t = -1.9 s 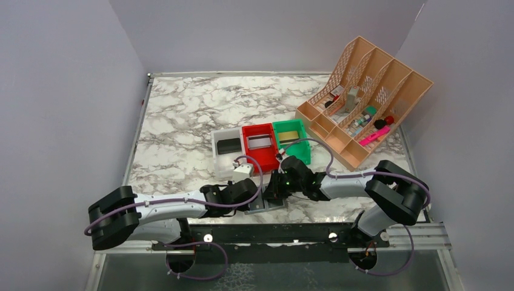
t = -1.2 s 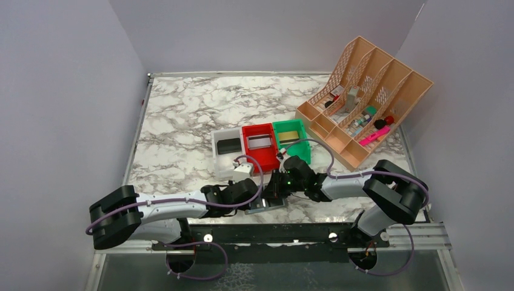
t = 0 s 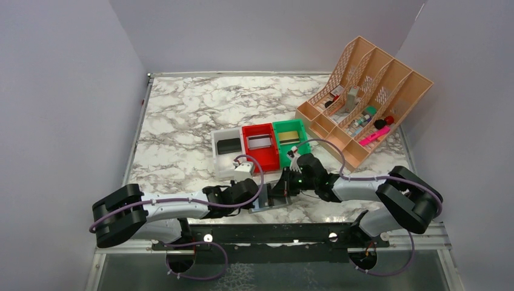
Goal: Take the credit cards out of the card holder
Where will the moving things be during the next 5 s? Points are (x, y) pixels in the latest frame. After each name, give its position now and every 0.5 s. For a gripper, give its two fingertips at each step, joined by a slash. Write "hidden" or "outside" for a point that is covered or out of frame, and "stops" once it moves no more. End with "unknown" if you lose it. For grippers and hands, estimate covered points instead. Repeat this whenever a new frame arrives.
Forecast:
robot's left gripper: (254, 199)/(254, 199) (250, 198)/(257, 199) (261, 195)/(267, 197) (263, 201)/(263, 201) (263, 202)/(263, 202) (263, 202)/(263, 202) (263, 202)/(263, 202) (262, 202)/(262, 202) (259, 202)/(260, 203) (261, 201)/(262, 201) (268, 199)/(269, 199)
robot's right gripper: (271, 193)/(271, 193) (273, 192)/(273, 192) (274, 192)/(274, 192) (273, 193)/(274, 193) (271, 193)/(272, 194) (271, 195)/(272, 195) (270, 196)/(271, 196) (272, 194)/(272, 194) (279, 190)/(279, 190) (282, 186)/(282, 186) (284, 187)/(284, 187)

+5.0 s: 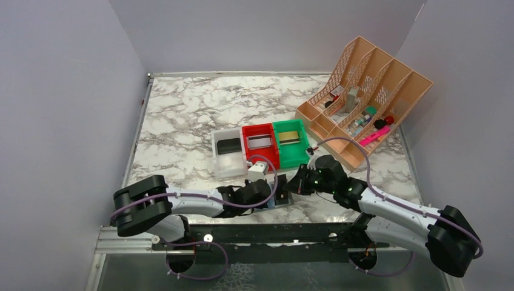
black credit card: (281, 187) (282, 184) (280, 183) (269, 163) (250, 144) (231, 132) (226, 146) hidden hidden hidden hidden
robot's left gripper: (268, 199)/(269, 199) (252, 200)/(257, 202) (222, 157)/(240, 159) (195, 153)/(220, 152) (173, 152)/(197, 145) (167, 153)/(190, 142) stops
robot's right gripper: (284, 187)/(284, 187) (285, 185)/(285, 185) (285, 186)/(285, 186) (275, 168)/(275, 168) (255, 143)/(255, 143) (236, 135)/(236, 135) (230, 139)/(230, 139) (230, 142)/(230, 142) (230, 141)/(230, 140) (230, 139)/(231, 137) (231, 144)/(233, 136)

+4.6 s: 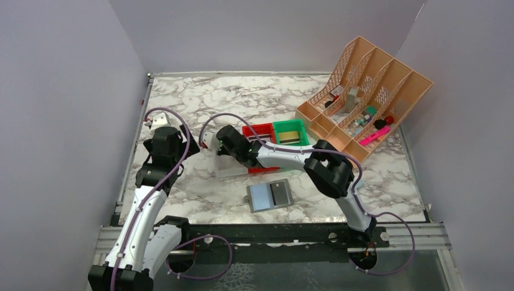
robot's left gripper: (169, 151)/(192, 141) (170, 151)/(193, 141) (170, 150)/(192, 141) (170, 150)/(193, 141) (195, 149)/(215, 145) (238, 166)/(253, 168) (260, 190)/(274, 194) (269, 194)/(279, 197) stops
robot's right gripper: (231, 141)/(231, 138) (231, 146)/(233, 136) (227, 145)/(231, 135) (238, 143)/(252, 130) (278, 165)/(299, 161) (286, 177)/(305, 175) (291, 176)/(305, 177) (285, 180)/(292, 180) (286, 194)/(291, 194) (285, 193)/(289, 193) (283, 193)/(287, 193)

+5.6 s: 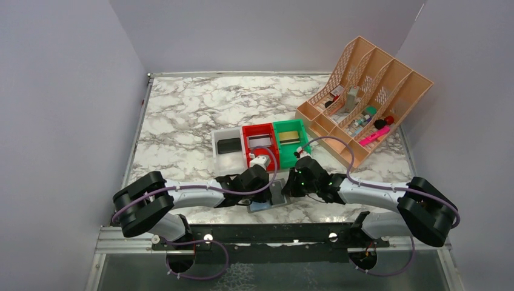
grey card holder: (267, 195) (264, 195) (262, 195) (258, 195) (258, 195) (258, 195) (257, 194) (256, 194) (259, 196) stops
black credit card: (276, 193) (274, 193) (272, 192) (268, 192) (267, 192) (267, 192) (265, 191) (263, 191) (267, 196) (271, 200) (271, 199)
robot's left gripper: (269, 195)/(272, 196) (269, 195)/(272, 195) (265, 194)/(272, 194) (261, 194)/(271, 195) (255, 194)/(266, 195) (258, 194)/(266, 195) (259, 193)/(262, 194) (258, 193)/(258, 193) (257, 194)/(257, 194) (266, 198)/(266, 198) (265, 198)/(265, 198)
robot's right gripper: (283, 192)/(283, 192) (283, 192)/(283, 192) (282, 191)/(284, 191) (279, 190)/(281, 190) (275, 192)/(276, 192) (273, 193)/(274, 193) (272, 192)/(272, 192) (272, 192)/(272, 192) (273, 191)/(273, 191) (285, 184)/(287, 184) (280, 192)/(283, 192)

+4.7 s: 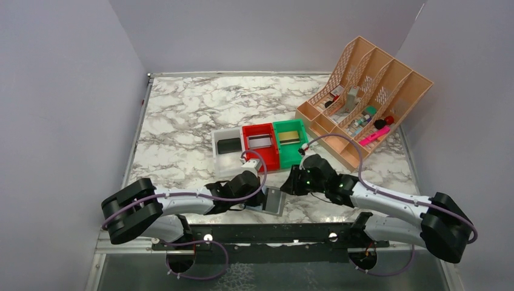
grey card holder: (263, 199) (262, 197) (260, 196) (258, 196) stops
black credit card: (272, 201) (271, 198) (269, 197) (267, 196) (262, 195) (258, 195) (255, 195) stops
robot's left gripper: (266, 198)/(266, 198) (265, 196)/(265, 196) (262, 195)/(262, 195) (261, 195)/(261, 195) (257, 194)/(257, 194) (253, 194)/(253, 194) (252, 194)/(252, 194) (252, 194)/(252, 194) (250, 195)/(250, 195) stops
robot's right gripper: (281, 188)/(284, 188) (278, 196)/(282, 195) (275, 195)/(280, 194) (272, 196)/(276, 196) (269, 193)/(270, 193) (269, 192)/(270, 192) (275, 190)/(277, 190) (267, 190)/(271, 189) (263, 192)/(267, 192) (264, 192)/(267, 191) (260, 196)/(264, 195)

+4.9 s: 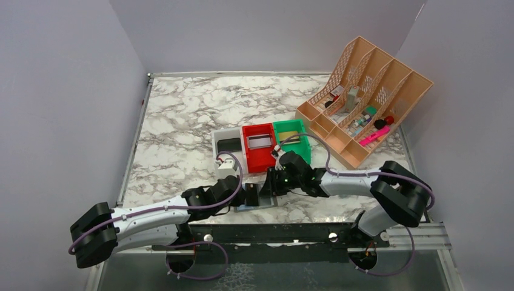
black credit card: (251, 195) (253, 195) (253, 195) (253, 195) (253, 195) (250, 193) (248, 189) (253, 185) (260, 180) (262, 178) (261, 173)
robot's left gripper: (247, 194)/(247, 194) (249, 195)/(251, 195) (250, 196)/(253, 196) (249, 197)/(254, 196) (249, 196)/(254, 196) (254, 194)/(254, 194) (245, 189)/(245, 189) (248, 187)/(248, 187) (258, 181)/(258, 181) (261, 177)/(261, 177) (261, 173)/(261, 173)
robot's right gripper: (260, 194)/(263, 193) (258, 195)/(261, 195) (258, 195)/(261, 195) (259, 195)/(261, 195) (259, 195)/(261, 195) (259, 194)/(261, 194) (263, 191)/(267, 190) (264, 188)/(271, 186) (264, 186)/(270, 184) (264, 181)/(268, 180) (263, 176)/(265, 175)

